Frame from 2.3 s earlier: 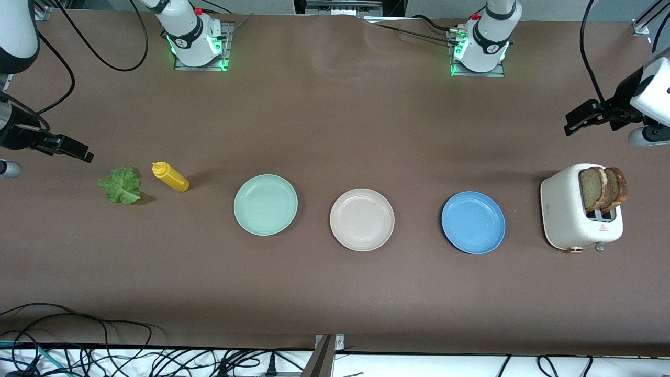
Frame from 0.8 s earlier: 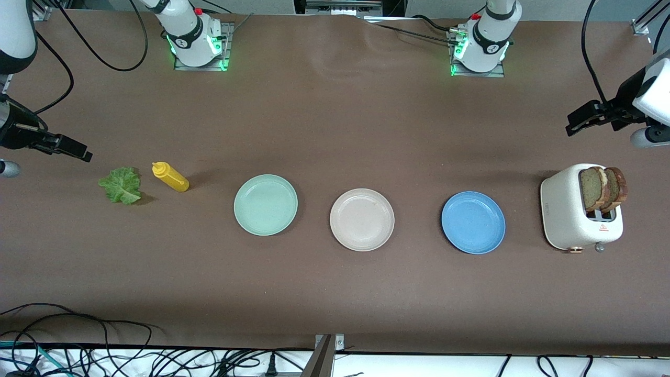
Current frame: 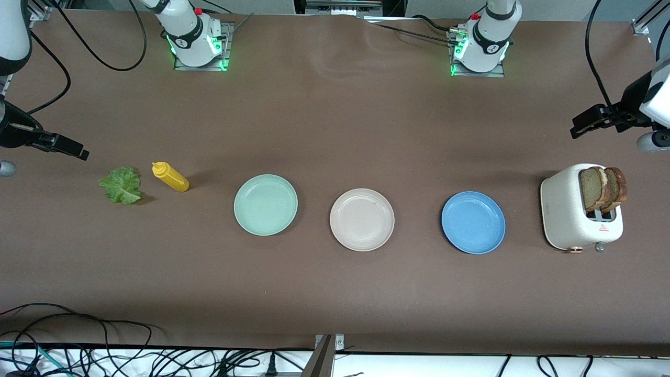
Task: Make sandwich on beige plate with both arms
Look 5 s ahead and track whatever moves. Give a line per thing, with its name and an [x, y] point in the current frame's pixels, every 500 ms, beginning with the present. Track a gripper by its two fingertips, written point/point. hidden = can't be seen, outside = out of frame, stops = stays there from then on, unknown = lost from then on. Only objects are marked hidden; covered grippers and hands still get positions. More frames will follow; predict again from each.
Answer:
robot's left gripper: [573, 134]/[615, 129] [574, 134]/[615, 129] [574, 134]/[615, 129] [574, 134]/[615, 129] [574, 134]/[615, 129] [575, 135]/[616, 129] [575, 135]/[616, 129] [571, 142]/[611, 136] [573, 161]/[610, 154] [589, 177]/[626, 171] [594, 194]/[632, 190]

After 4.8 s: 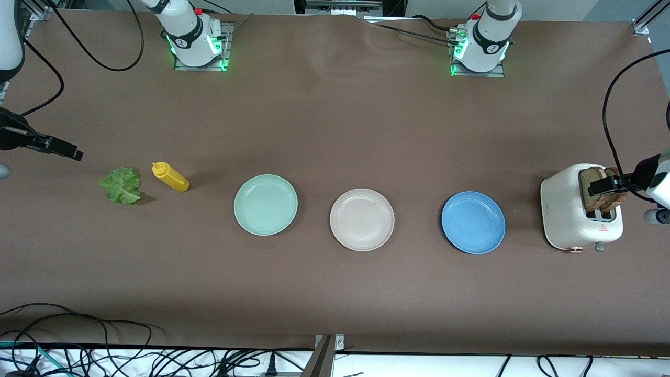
bread slice: [593, 188] [593, 188] [593, 188] [593, 188] [593, 188] [593, 188] [596, 186] [610, 176] [592, 173] [530, 182] [453, 199]
robot's left gripper: [591, 191]/[629, 187] [591, 200]/[626, 195] [584, 203]/[617, 198] [584, 197]/[616, 192] [580, 194]/[609, 189] [587, 189]/[596, 187] [596, 187]/[600, 186] [628, 166]/[632, 165] [605, 164]/[609, 164] [546, 176]/[549, 176] [461, 196]/[463, 196]

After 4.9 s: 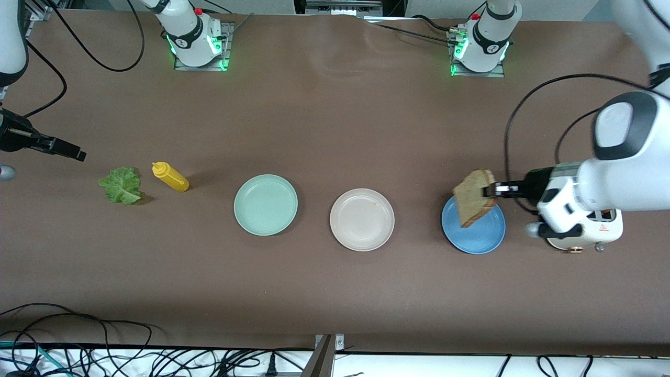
bread slice: [475, 197] [384, 205] [354, 206] [356, 212] [351, 213] [350, 213] [352, 213] [360, 217] stops
robot's left gripper: [483, 192]/[486, 192] [393, 200]/[396, 200] [359, 200]/[361, 200] [361, 209]/[364, 209] [356, 210]/[358, 209] [355, 209]/[357, 209] [355, 211]/[366, 210] [384, 233]/[406, 226] [465, 240]/[494, 235] [524, 189]/[560, 181] [574, 151]/[614, 137]
robot's right gripper: [50, 151]/[84, 159] [50, 151]/[84, 159] [51, 152]/[84, 159] [54, 153]/[87, 160] [50, 154]/[81, 162] [62, 165]/[92, 173] [80, 172]/[108, 180] [92, 184]/[120, 192] [100, 187]/[127, 193] [111, 188]/[136, 194] [116, 186]/[142, 193]

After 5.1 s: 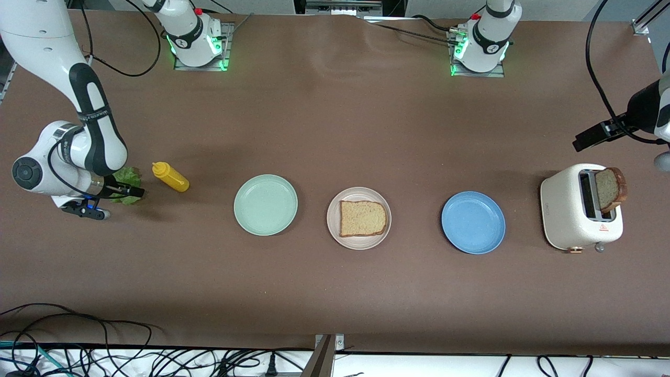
green lettuce leaf: [124, 185] [128, 187] [129, 188] [129, 188] [129, 187] [129, 187] [129, 187] [129, 188] [124, 185] [111, 171] [159, 167]
robot's left gripper: [576, 147]/[617, 133] [572, 146]/[612, 132] [591, 148]/[625, 131] stops
robot's right gripper: [117, 186]/[142, 193] [124, 190]/[135, 193] [126, 192]/[126, 192] [122, 191]/[122, 191] [117, 189]/[131, 191] [116, 188]/[135, 192] [124, 190]/[131, 191] [125, 190]/[128, 191] [116, 189]/[119, 189] [91, 172]/[93, 172] [148, 165]/[151, 164]

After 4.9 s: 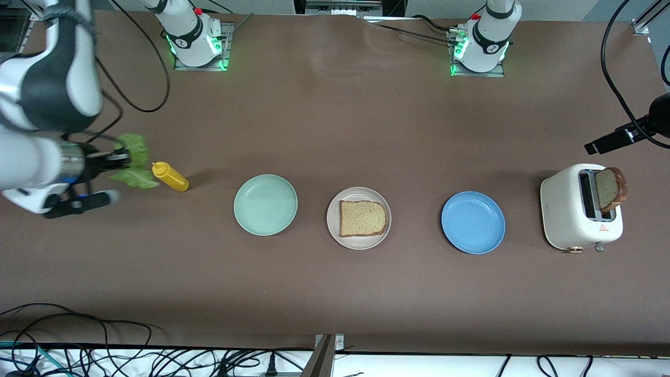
green lettuce leaf: [133, 162] [242, 180] [313, 199] [351, 219] [356, 220] [360, 216] [359, 226] stops
robot's right gripper: [121, 166]/[124, 165] [226, 181]/[229, 180] [333, 193]/[335, 191] [348, 216]/[350, 214] [353, 216]/[354, 214] [356, 215]/[360, 210] [351, 221]/[367, 203] [307, 220]/[334, 200] [191, 190]/[230, 177] [121, 176]/[163, 167] [69, 168]/[104, 151]

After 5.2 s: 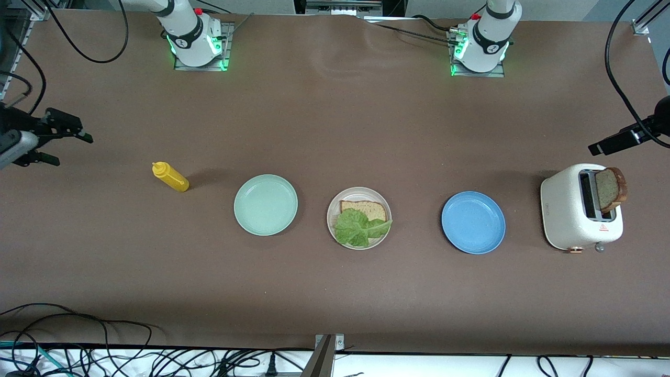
yellow mustard bottle: [171, 176] [171, 176] [171, 176] [171, 176] [171, 176] [172, 176] [183, 180] [198, 198] [234, 201] [279, 195] [303, 190]
robot's right gripper: [62, 163]/[92, 142] [70, 158]/[88, 130] [112, 164]/[123, 134] [127, 172]/[138, 144] [159, 184]/[170, 159] [177, 188]/[187, 164] [198, 188]/[201, 179] [217, 212]/[218, 207] [234, 212]/[235, 208] [289, 197]/[291, 193] [305, 196]/[306, 193]

